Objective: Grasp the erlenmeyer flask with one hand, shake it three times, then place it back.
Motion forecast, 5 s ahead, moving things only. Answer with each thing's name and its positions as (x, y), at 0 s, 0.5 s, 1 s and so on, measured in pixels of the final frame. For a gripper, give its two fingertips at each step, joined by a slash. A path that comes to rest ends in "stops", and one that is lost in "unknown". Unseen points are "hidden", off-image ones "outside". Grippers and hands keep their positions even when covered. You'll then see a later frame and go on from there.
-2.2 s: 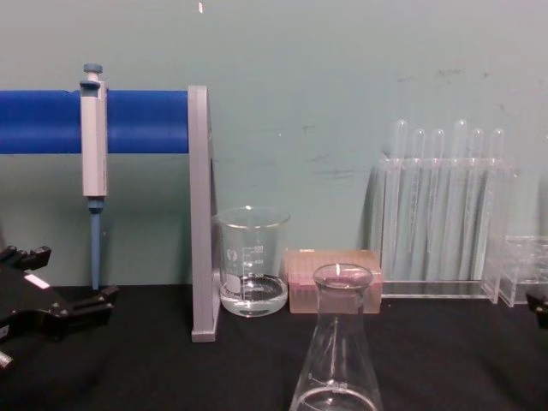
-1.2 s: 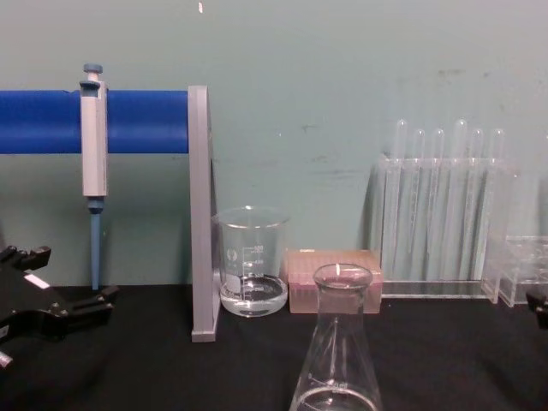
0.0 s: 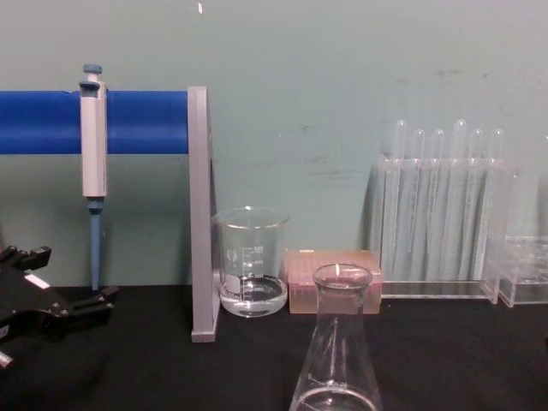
robot's right gripper: outside (495, 367)/(543, 315) (423, 377)/(466, 324) (364, 371)/(407, 320) (332, 355)/(375, 307) (314, 337)/(359, 292) (308, 325)/(353, 283) (302, 323)/(347, 283) (302, 326)/(347, 286) (302, 325)/(347, 285) (306, 320)/(342, 288)

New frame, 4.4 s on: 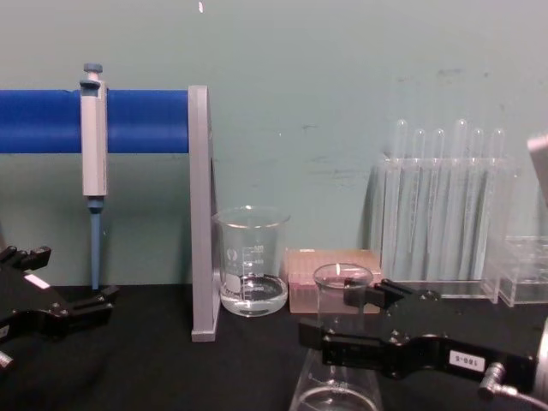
glass erlenmeyer flask: (337, 360) (337, 360) (337, 360) (337, 360) (393, 274) (425, 236) (346, 250) (308, 253) (425, 238) (452, 240) (283, 278)
robot's right gripper: (302, 326)/(347, 286) (304, 321)/(344, 287) (314, 312)/(335, 294) (315, 312)/(336, 294) (365, 200)/(392, 191) (427, 167)/(459, 161) (333, 169)/(362, 159) (246, 191)/(275, 177) (431, 162)/(460, 153) (443, 166)/(472, 157) (259, 200)/(287, 184)

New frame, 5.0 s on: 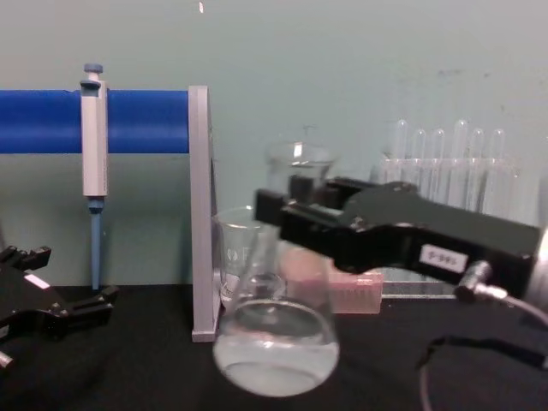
glass erlenmeyer flask: (283, 278) (319, 248) (503, 220) (383, 249) (287, 272) (365, 246) (477, 225) (403, 244) (327, 270) (335, 282) (336, 303)
robot's right gripper: (259, 200)/(287, 184) (300, 174)/(327, 161) (494, 153)/(524, 145) (408, 163)/(436, 154) (258, 194)/(286, 181) (355, 169)/(383, 159) (487, 154)/(517, 147) (382, 174)/(409, 165) (304, 198)/(330, 188) (310, 207)/(335, 195) (320, 233)/(344, 219)

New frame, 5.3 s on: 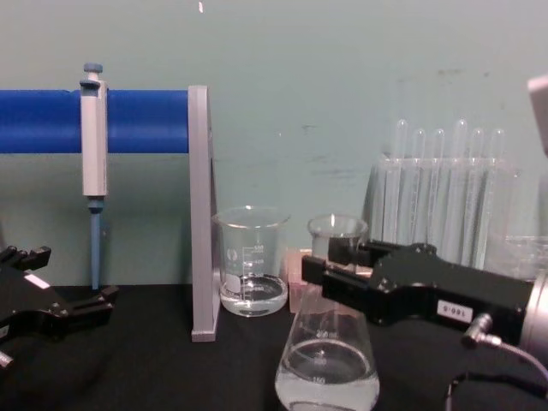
glass erlenmeyer flask: (330, 324) (321, 348) (319, 356) stops
robot's right gripper: (307, 262)/(330, 246) (296, 293)/(318, 276) (294, 308)/(316, 290) (297, 309)/(319, 291) (297, 309)/(319, 292) (292, 315)/(324, 290) (284, 323)/(333, 284) (289, 323)/(337, 285) (351, 333)/(398, 296) (435, 246)/(494, 225) (464, 226)/(536, 220)

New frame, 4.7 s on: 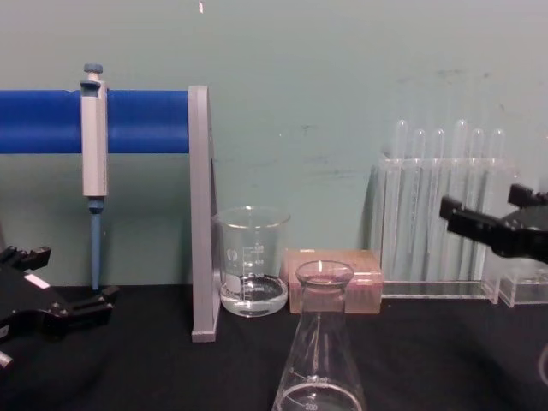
robot's right gripper: (447, 203)/(515, 189) (470, 259)/(543, 254) (466, 312)/(536, 305) stops

